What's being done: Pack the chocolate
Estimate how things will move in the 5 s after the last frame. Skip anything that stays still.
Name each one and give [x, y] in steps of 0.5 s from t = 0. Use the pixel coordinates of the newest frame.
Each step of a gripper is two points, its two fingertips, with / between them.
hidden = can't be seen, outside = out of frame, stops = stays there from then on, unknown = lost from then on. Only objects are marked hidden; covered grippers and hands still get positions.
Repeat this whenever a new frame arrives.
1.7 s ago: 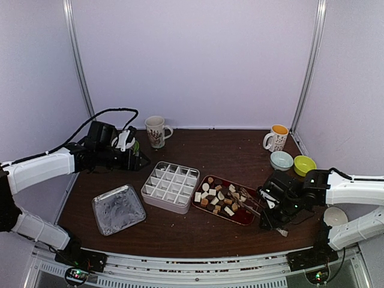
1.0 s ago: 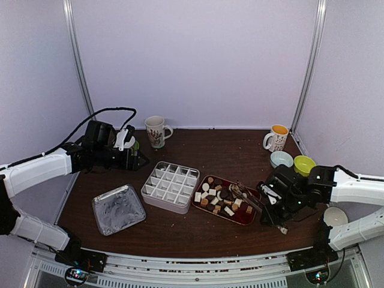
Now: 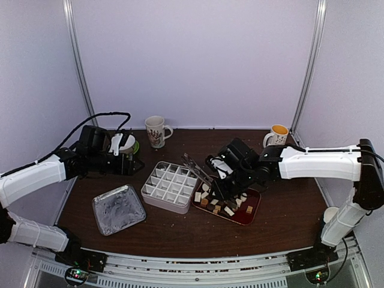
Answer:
metal tongs: [208, 182] [208, 184] [207, 191] [192, 194] [188, 194] [185, 196] [183, 198] [183, 198] [183, 198] [184, 201] [186, 203]
robot's left gripper: [131, 165]/[144, 166] [134, 168]/[146, 169] [151, 175]/[161, 173] [166, 178]/[177, 168] [169, 174]/[175, 164] [168, 171]/[171, 165] [165, 174]/[168, 168] [165, 173]/[168, 167] [164, 174]/[168, 168] [165, 174]/[168, 167] [168, 176]/[171, 169]
robot's right gripper: [210, 196]/[215, 194] [209, 194]/[214, 192] [214, 213]/[219, 210] [193, 211]/[198, 207] [189, 214]/[194, 209] [187, 215]/[193, 209] [183, 222]/[199, 204] [183, 216]/[202, 196] [181, 212]/[196, 196] [180, 213]/[194, 198] [181, 209]/[191, 198]

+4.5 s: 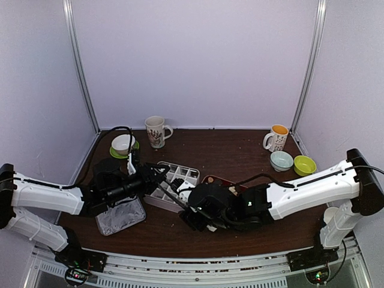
metal tongs: [184, 202] [186, 203] [188, 201] [199, 194] [219, 191] [247, 206] [254, 214] [256, 219] [257, 221] [257, 214] [250, 203]
white rectangular chocolate: hidden hidden hidden hidden hidden [229, 211] [229, 211] [229, 211] [228, 210] [228, 203] [219, 191]
robot's left gripper: [165, 174]/[168, 167] [168, 177]/[171, 170] [168, 178]/[170, 169] [163, 177]/[167, 161] [142, 172]/[149, 158] [129, 169]/[144, 161] [129, 170]/[145, 164] [129, 170]/[145, 164] [128, 169]/[145, 165] stops
robot's right gripper: [180, 213]/[193, 198] [181, 209]/[191, 198] [184, 206]/[191, 199] [192, 200]/[198, 194] [220, 197]/[226, 193] [247, 216]/[254, 211] [260, 225]/[267, 220] [257, 230]/[264, 224] [256, 229]/[263, 223] [256, 221]/[262, 218] [251, 213]/[256, 209]

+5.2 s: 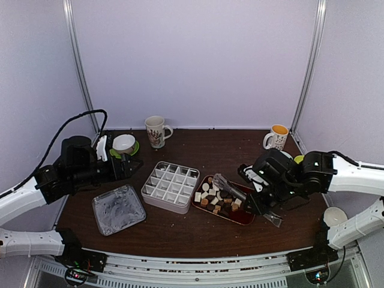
metal tongs: [247, 199] [214, 183] [206, 180] [205, 180] [218, 178] [234, 186] [244, 186] [253, 189] [262, 200] [271, 213] [275, 215]
white rectangular chocolate: [215, 186] [186, 168] [182, 167] hidden hidden hidden hidden hidden hidden hidden hidden
robot's left gripper: [126, 167]/[142, 162] [124, 166]/[140, 161] [122, 165]/[138, 159] [122, 166]/[138, 159] [115, 161]/[129, 150] [104, 131]/[109, 113] [111, 125]/[117, 110] [108, 130]/[115, 111] [115, 152]/[127, 142] [123, 167]/[138, 164] [126, 171]/[142, 168]
robot's right gripper: [244, 207]/[249, 204] [207, 189]/[212, 187] [202, 186]/[207, 184] [200, 186]/[207, 183] [214, 184]/[221, 181] [237, 197]/[244, 194] [245, 193]/[252, 190] [250, 196]/[258, 193] [260, 212]/[267, 209] [269, 222]/[277, 217] [273, 223]/[281, 217]

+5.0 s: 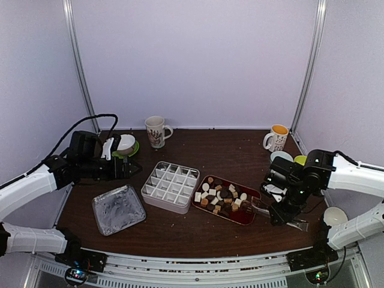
metal tongs: [275, 215] [275, 215] [271, 210] [266, 206] [252, 197] [217, 180] [194, 174] [193, 174] [198, 172] [223, 183] [246, 196]
caramel chocolate cube: [249, 209] [249, 209] [243, 204] [237, 199] [223, 189] [189, 170] [171, 163] hidden hidden hidden hidden
robot's left gripper: [126, 171]/[142, 168] [127, 172]/[143, 169] [127, 172]/[143, 169] [127, 173]/[143, 170] [127, 174]/[144, 172] [131, 176]/[147, 172] [136, 180]/[152, 175] [140, 179]/[156, 174] [143, 179]/[158, 175] [149, 183]/[162, 179] [152, 184]/[165, 181]
robot's right gripper: [273, 223]/[281, 217] [273, 223]/[281, 216] [271, 223]/[277, 218] [263, 210]/[268, 206] [256, 208]/[262, 204] [212, 188]/[218, 185] [190, 181]/[196, 179] [189, 181]/[197, 178] [193, 180]/[200, 176] [218, 188]/[226, 184] [245, 203]/[252, 199]

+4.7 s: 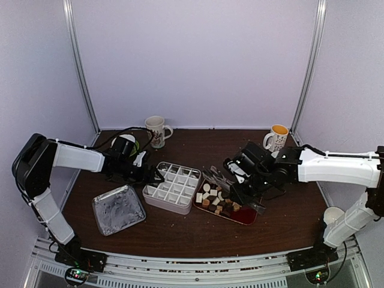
metal tongs: [233, 190] [255, 200] [264, 205] [265, 213] [267, 219] [266, 218] [265, 213] [264, 208] [259, 202] [232, 190] [198, 177]
round caramel chocolate: [236, 208] [239, 208] [239, 208] [239, 208] [239, 208] [239, 208] [237, 202] [236, 197] [230, 191] [204, 178] [172, 165]
robot's left gripper: [152, 184]/[164, 181] [147, 176]/[162, 174] [136, 169]/[152, 168] [133, 168]/[150, 168] [133, 171]/[150, 171] stops
robot's right gripper: [231, 198]/[238, 194] [252, 208]/[260, 203] [261, 213]/[270, 208] [263, 221]/[271, 216] [265, 228]/[273, 223] [263, 227]/[271, 222] [263, 223]/[269, 219] [263, 214]/[269, 211] [260, 212]/[265, 208] [229, 196]/[234, 194] [191, 183]/[196, 181]

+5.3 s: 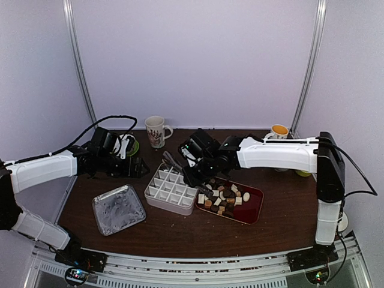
metal tongs: [187, 174] [187, 172] [202, 170] [227, 184] [254, 199] [252, 207] [250, 206] [249, 202] [242, 193] [224, 196] [218, 193]
robot's right gripper: [185, 181]/[191, 178] [184, 179]/[192, 176] [195, 179]/[203, 175] [232, 192]/[241, 187] [253, 208]/[262, 203] [250, 217]/[261, 211] [247, 216]/[256, 210] [249, 210]/[255, 207] [238, 198]/[244, 194] [221, 203]/[227, 198] [217, 202]/[226, 194]

